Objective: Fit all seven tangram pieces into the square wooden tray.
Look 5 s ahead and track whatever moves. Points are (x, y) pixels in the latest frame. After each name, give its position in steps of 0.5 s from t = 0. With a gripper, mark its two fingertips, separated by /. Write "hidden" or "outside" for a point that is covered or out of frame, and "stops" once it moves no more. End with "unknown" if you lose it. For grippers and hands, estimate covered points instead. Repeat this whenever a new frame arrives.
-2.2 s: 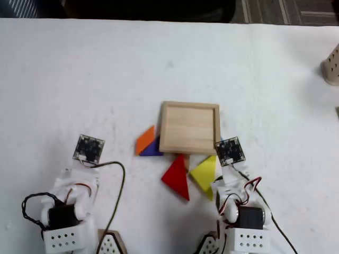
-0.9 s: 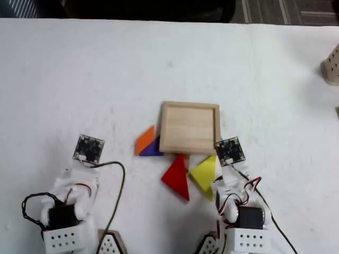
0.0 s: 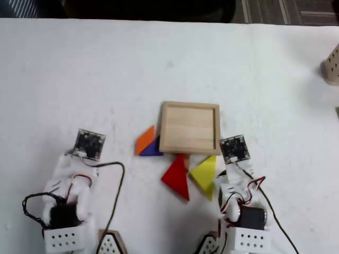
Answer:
square wooden tray: (190, 128) (190, 128) (190, 128) (190, 128) (189, 128) (189, 128) (201, 131) (235, 149) (248, 172) (249, 171) (269, 165)
large red triangle: (177, 178) (177, 178) (177, 178) (177, 178) (177, 178) (178, 178) (177, 179) (175, 180) (173, 180) (169, 180) (169, 180)
large yellow triangle: (206, 176) (206, 176) (206, 176) (206, 176) (206, 176) (206, 176) (206, 176) (206, 176) (201, 176) (194, 177) (194, 177)
left gripper: (85, 159)/(90, 160) (84, 131)/(90, 130) (88, 146)/(94, 146) (83, 139)/(93, 138) (81, 134)/(93, 133) stops
right gripper: (225, 173)/(231, 171) (227, 179)/(232, 176) (235, 179)/(242, 177) (223, 156)/(234, 152) (215, 140)/(228, 136) (213, 137)/(223, 134) (225, 135)/(234, 135) (259, 150)/(268, 150) (271, 172)/(280, 173) (271, 172)/(280, 174) (288, 166)/(298, 169)

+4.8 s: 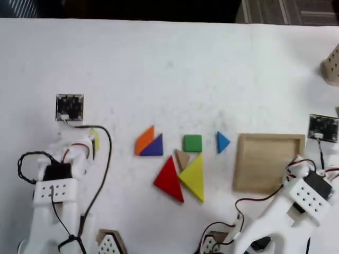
square wooden tray: (270, 164) (268, 166) (268, 166) (268, 166) (250, 167) (229, 170) (217, 173) stops
large red triangle: (169, 180) (169, 180) (169, 180) (169, 180) (168, 181) (164, 182) (154, 185) stops
large yellow triangle: (194, 177) (194, 177) (194, 177) (194, 177) (193, 178) (189, 178) (179, 178) stops
green square: (193, 143) (193, 143) (193, 143) (193, 143) (191, 143) (187, 143) (175, 143) stops
small blue triangle: (222, 142) (222, 142) (222, 142) (222, 142) (210, 137) (196, 133) (190, 132) stops
small tan triangle: (182, 159) (182, 159) (182, 159) (182, 159) (182, 159) (179, 160) (169, 161) stops
left gripper: (81, 132)/(93, 130) (81, 132)/(93, 130) (81, 132)/(93, 130) (81, 132)/(93, 130) (81, 132)/(93, 130) (81, 132)/(94, 130) (94, 136)/(107, 137) (135, 152)/(146, 162) (143, 160)/(153, 170) (150, 168)/(159, 179) (156, 177)/(163, 189)
right gripper: (292, 166)/(301, 169) (282, 166)/(293, 169) (288, 168)/(298, 171) (284, 170)/(296, 173) (268, 171)/(279, 173) (250, 171)/(260, 172) (239, 171)/(249, 171) stops

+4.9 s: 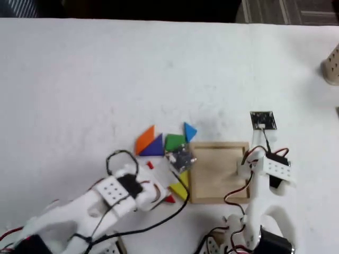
square wooden tray: (219, 173) (219, 173) (221, 172) (222, 172) (222, 172) (222, 172) (216, 173) (202, 173) (188, 173) stops
orange parallelogram: (145, 140) (145, 140) (145, 140) (144, 138) (144, 129) (144, 128) (144, 128) (141, 123) (139, 119) stops
purple triangle: (154, 147) (154, 147) (154, 147) (156, 145) (155, 140) (155, 139) (155, 139) (145, 134) (135, 130) (132, 128) (131, 128)
large red triangle: (154, 185) (154, 191) (153, 191) (150, 174) (144, 160) (142, 157) (141, 156) (133, 155) (125, 155) (121, 153) (121, 152)
large yellow triangle: (179, 178) (179, 178) (179, 178) (180, 177) (181, 175) (181, 174) (176, 175) (160, 180) (145, 186) (142, 187) (142, 187)
green square: (175, 143) (175, 143) (175, 143) (176, 143) (176, 143) (176, 143) (175, 143) (161, 142) (146, 140) (143, 140) (143, 140)
small tan triangle: (169, 161) (169, 161) (169, 161) (169, 161) (169, 160) (169, 160) (167, 158) (153, 158) (139, 158) (136, 157) (136, 157)
left gripper: (156, 175)/(164, 186) (156, 188)/(160, 201) (151, 193)/(154, 206) (144, 177)/(151, 188) (136, 163)/(145, 173) (122, 150)/(133, 157) (86, 141)/(99, 142) (95, 144)/(107, 146) (103, 147)/(115, 151) (130, 174)/(137, 184) (142, 195)/(145, 208)
right gripper: (241, 171)/(251, 171) (241, 171)/(251, 172) (242, 171)/(253, 171) (242, 170)/(254, 171) (242, 170)/(254, 171) (242, 170)/(254, 171) (235, 173)/(247, 174) (222, 171)/(234, 172) (210, 169)/(221, 169) (214, 167)/(226, 168) (217, 166)/(229, 168)

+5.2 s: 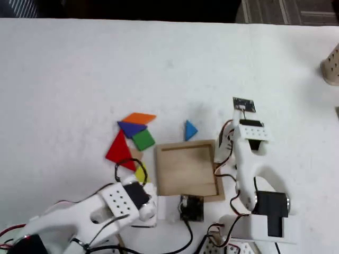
square wooden tray: (190, 173) (190, 173) (190, 173) (189, 172) (186, 173) (185, 173) (184, 173) (185, 169) (184, 162) stops
large red triangle: (121, 152) (121, 152) (117, 147) (112, 141) stops
large yellow triangle: (142, 187) (145, 179) (146, 170) (146, 161) (144, 158) stops
small tan triangle: (136, 157) (136, 157) (136, 157) hidden (131, 146) stops
left gripper: (141, 200)/(143, 212) (136, 184)/(142, 196) (127, 167)/(136, 177) (112, 151)/(123, 157) (95, 138)/(108, 141) (84, 135)/(97, 134) (80, 132)/(94, 130) (80, 132)/(94, 130) (80, 132)/(94, 130) (78, 131)/(91, 128) (68, 124)/(81, 119)
right gripper: (216, 166)/(229, 168) (217, 165)/(230, 167) (217, 165)/(230, 167) (216, 167)/(228, 169) (213, 171)/(226, 172) (211, 171)/(224, 171) (200, 172)/(214, 170) (202, 164)/(216, 165) (200, 157)/(215, 159) (193, 158)/(207, 157) (170, 147)/(183, 140)

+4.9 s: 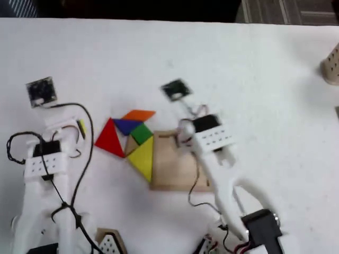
purple triangle: (127, 125) hidden hidden hidden hidden hidden hidden (141, 129) (140, 129) (138, 124) (138, 124)
large yellow triangle: (144, 158) (144, 158) (144, 158) (144, 158) (144, 158) (143, 162) (143, 168) stops
green square: (141, 134) (141, 134) hidden hidden hidden hidden (141, 141) (141, 141) (141, 140) (137, 135) (137, 134)
left gripper: (68, 124)/(82, 121) (64, 120)/(78, 114) (63, 117)/(76, 111) (61, 116)/(75, 110) (60, 116)/(74, 110) (58, 116)/(71, 110) (54, 117)/(66, 111) stops
right gripper: (180, 149)/(192, 143) (134, 139)/(144, 130) (119, 143)/(128, 132) (117, 145)/(127, 134) (121, 144)/(130, 133) (130, 140)/(138, 128) (137, 135)/(145, 122) (145, 135)/(152, 122) (142, 143)/(147, 130) (142, 136)/(146, 123) (142, 126)/(146, 114)

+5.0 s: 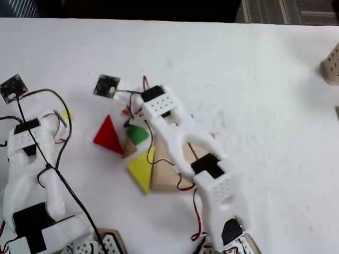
purple triangle: (138, 124) (137, 125) (136, 124) hidden hidden (180, 126) (191, 157) (197, 153) stops
green square: (137, 134) (137, 136) (138, 138) (139, 140) (140, 143) (141, 144) (141, 144) (141, 144) (141, 144) (141, 144) hidden
left gripper: (54, 117)/(66, 111) (54, 116)/(66, 110) (54, 116)/(66, 110) (54, 116)/(66, 110) (54, 116)/(66, 110) (54, 116)/(66, 110) (54, 116)/(66, 110) (55, 115)/(67, 109) (76, 115)/(89, 112) (123, 125)/(135, 128) (160, 143)/(171, 150)
right gripper: (142, 126)/(146, 114) (140, 130)/(144, 118) (139, 132)/(142, 121) (136, 134)/(139, 124) (140, 134)/(143, 123) (173, 128)/(179, 120) (182, 155)/(191, 148) (187, 151)/(199, 143) (210, 148)/(222, 144) (237, 155)/(250, 155) (240, 156)/(252, 156)

